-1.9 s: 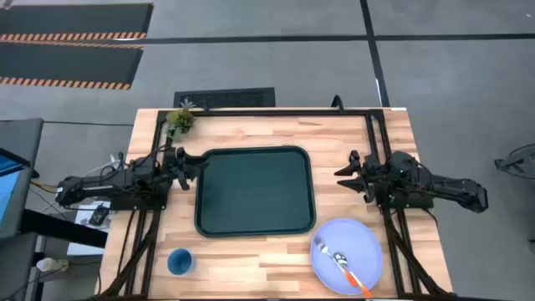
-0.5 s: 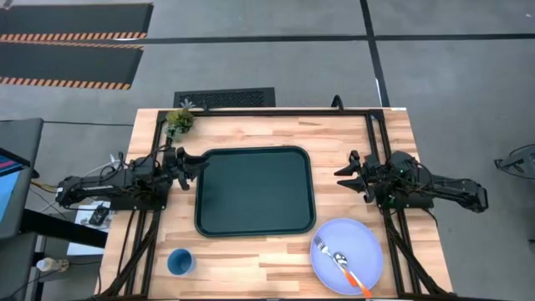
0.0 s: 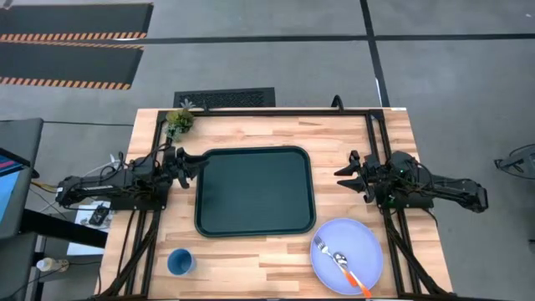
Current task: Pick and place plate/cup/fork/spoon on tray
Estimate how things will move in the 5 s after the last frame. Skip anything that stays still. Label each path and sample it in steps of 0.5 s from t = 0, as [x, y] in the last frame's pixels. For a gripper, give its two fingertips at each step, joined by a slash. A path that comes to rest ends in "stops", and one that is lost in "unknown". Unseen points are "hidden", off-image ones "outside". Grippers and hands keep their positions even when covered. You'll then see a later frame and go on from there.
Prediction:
blue cup: [181, 262] [181, 262] [181, 262] [181, 262] [181, 262] [181, 262] [183, 264] [196, 261] [234, 207] [267, 159] [275, 151]
robot's left gripper: [207, 158]/[208, 162] [205, 154]/[203, 154] [200, 147]/[196, 147] [204, 204]/[205, 209] [185, 225]/[185, 235] [183, 237]/[182, 255] [184, 249]/[183, 259] [192, 256]/[192, 256] [230, 185]/[230, 185] [267, 140]/[267, 140] [273, 147]/[273, 147]

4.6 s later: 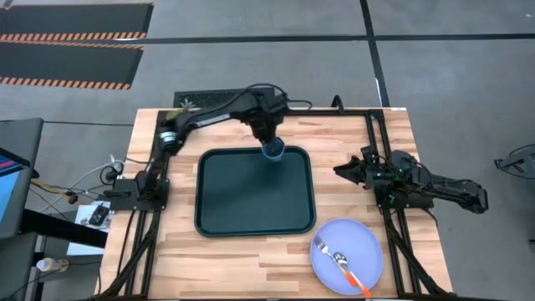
robot's left gripper: [268, 142]/[268, 142] [273, 147]/[273, 147] [273, 143]/[277, 148] [273, 131]/[279, 140] [307, 179]/[304, 192] [324, 221]/[318, 231] [329, 239]/[323, 249] [321, 235]/[317, 245] [296, 185]/[296, 198] [263, 170]/[266, 184] [257, 175]/[260, 189]
robot's right gripper: [335, 173]/[333, 169] [335, 173]/[333, 169] [335, 173]/[333, 169] [335, 173]/[333, 169] [335, 173]/[333, 169] [333, 175]/[332, 170] [331, 176]/[330, 172] [332, 180]/[331, 176] [350, 188]/[352, 185] [362, 215]/[364, 212] [365, 254]/[368, 249]

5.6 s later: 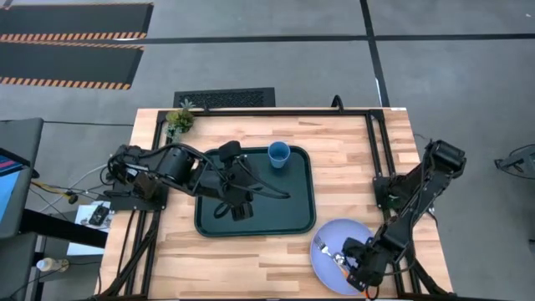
orange-handled spoon: [352, 274] [352, 274] [353, 270] [342, 250] [331, 233] [329, 233] [327, 232] [327, 231] [326, 228] [283, 207] [233, 206]
robot's left gripper: [257, 173]/[261, 187] [257, 173]/[261, 187] [258, 171]/[262, 185] [295, 182]/[295, 198] [313, 186]/[309, 201] [312, 199]/[307, 215] [318, 204]/[314, 215] [319, 204]/[317, 211] [318, 203]/[318, 203] [277, 187]/[277, 187] [232, 189]/[232, 189]
robot's right gripper: [354, 279]/[360, 269] [352, 278]/[358, 269] [355, 273]/[356, 273] [335, 239]/[335, 238] [329, 236]/[328, 236] [328, 236]/[327, 236] [326, 234]/[325, 233] [326, 235]/[326, 234] [324, 233]/[323, 231] [321, 229]/[317, 220] [318, 224]/[315, 215]

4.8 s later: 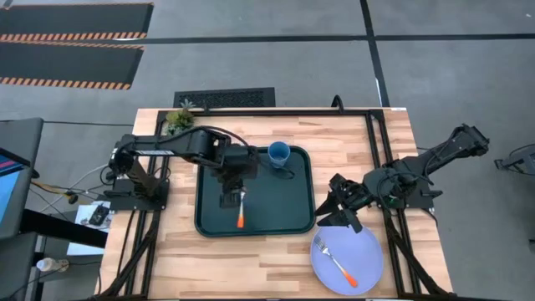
orange-handled spoon: [242, 207] [221, 206] [214, 205] [214, 207] [215, 203] stops
orange-handled fork: [336, 262] [336, 262] [336, 262] [336, 262] [336, 262] [336, 262] [336, 262] [336, 265] [338, 248] [341, 230] [341, 228]
lavender plate: [347, 256] [347, 256] [347, 256] [347, 256] [347, 256] [347, 256] [347, 256] [345, 259] [349, 244] [352, 228] [353, 225]
robot's left gripper: [242, 186]/[242, 186] [218, 187]/[218, 187] [212, 186]/[212, 186] [215, 186]/[215, 186] [214, 180]/[215, 183] [220, 168]/[221, 172] [228, 142]/[230, 146] [231, 147]/[233, 151] stops
robot's right gripper: [319, 224]/[315, 215] [318, 224]/[315, 215] [319, 224]/[316, 215] [319, 224]/[316, 215] [319, 224]/[317, 214] [331, 225]/[334, 216] [344, 253]/[348, 242] [332, 263]/[337, 252] [336, 255]/[339, 246] [340, 229]/[344, 222] [335, 226]/[345, 215]

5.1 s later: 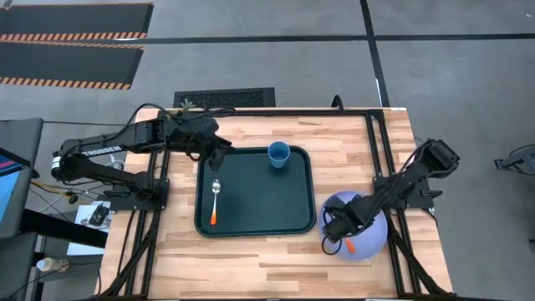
orange-handled fork: [341, 228] [341, 228] [344, 225] [339, 214] [328, 204] [323, 199] [319, 198] [318, 198] stops
robot's left gripper: [232, 143]/[235, 148] [231, 140]/[234, 144] [232, 138]/[235, 142] [254, 143]/[257, 145] [290, 171]/[292, 173] [294, 174]/[297, 176] [293, 176]/[296, 178] [294, 179]/[297, 181] [292, 177]/[295, 179] stops
robot's right gripper: [335, 224]/[346, 213] [339, 226]/[345, 220] [347, 220]/[347, 220] [333, 211]/[334, 211] [322, 200]/[323, 200] [319, 197]/[319, 197] [315, 195]/[315, 195] [313, 194]/[314, 194] [311, 195]/[311, 194] stops

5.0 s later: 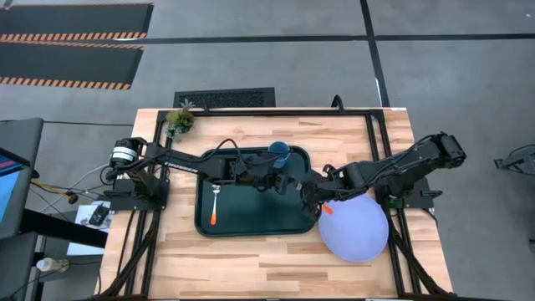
orange-handled fork: [314, 198] [302, 205] [272, 217] [245, 204] [232, 203] stops
robot's left gripper: [292, 178]/[293, 178] [293, 178]/[293, 178] [280, 188]/[280, 188] [244, 173]/[244, 173] [235, 179]/[235, 179] [233, 177]/[233, 177] [232, 176]/[232, 176] [231, 175]/[232, 176] [234, 165]/[235, 168] [235, 145]/[236, 147] [237, 147]/[239, 149]
robot's right gripper: [307, 195]/[308, 194] [304, 200]/[306, 194] [315, 188]/[319, 175] [321, 184]/[326, 171] [318, 187]/[323, 174] [318, 187]/[323, 174] [318, 187]/[323, 174] [318, 187]/[323, 174] [333, 179]/[342, 169] [360, 219]/[374, 215] [371, 235]/[386, 232]

